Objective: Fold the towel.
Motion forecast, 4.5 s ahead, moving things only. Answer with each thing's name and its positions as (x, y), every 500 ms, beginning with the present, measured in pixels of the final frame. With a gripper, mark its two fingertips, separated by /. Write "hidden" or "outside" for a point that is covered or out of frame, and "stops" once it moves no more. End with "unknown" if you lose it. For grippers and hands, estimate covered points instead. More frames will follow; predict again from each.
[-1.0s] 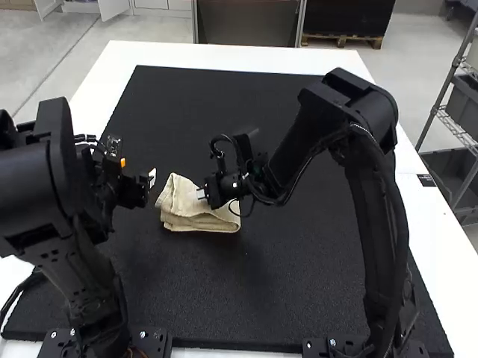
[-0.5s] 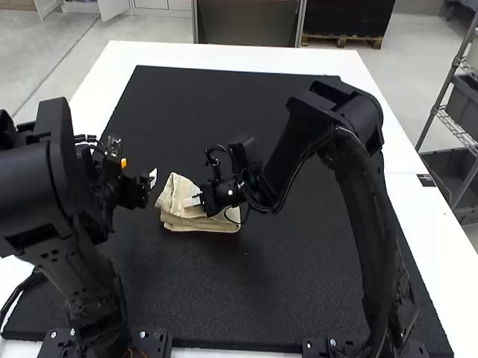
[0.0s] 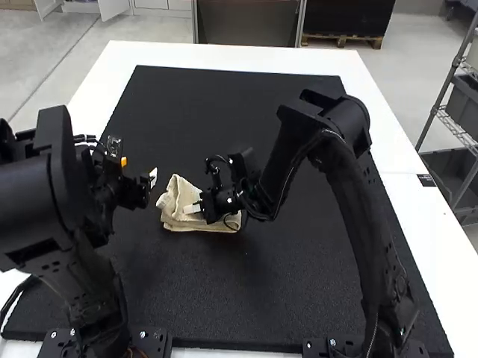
robot's left gripper: (124, 164)/(154, 170) (125, 165)/(154, 171) (124, 162)/(153, 167) (122, 151)/(151, 156) (110, 132)/(143, 138) (108, 115)/(144, 121) (105, 115)/(146, 124) (105, 129)/(145, 138) (110, 135)/(150, 149) (93, 149)/(134, 150)
robot's right gripper: (185, 207)/(185, 207) (182, 189)/(182, 189) (212, 107)/(212, 107) (284, 70)/(304, 65) (341, 67)/(369, 62) (358, 91)/(388, 85) (355, 103)/(391, 92) (349, 131)/(387, 118) (337, 175)/(370, 158) (355, 173)/(392, 157)

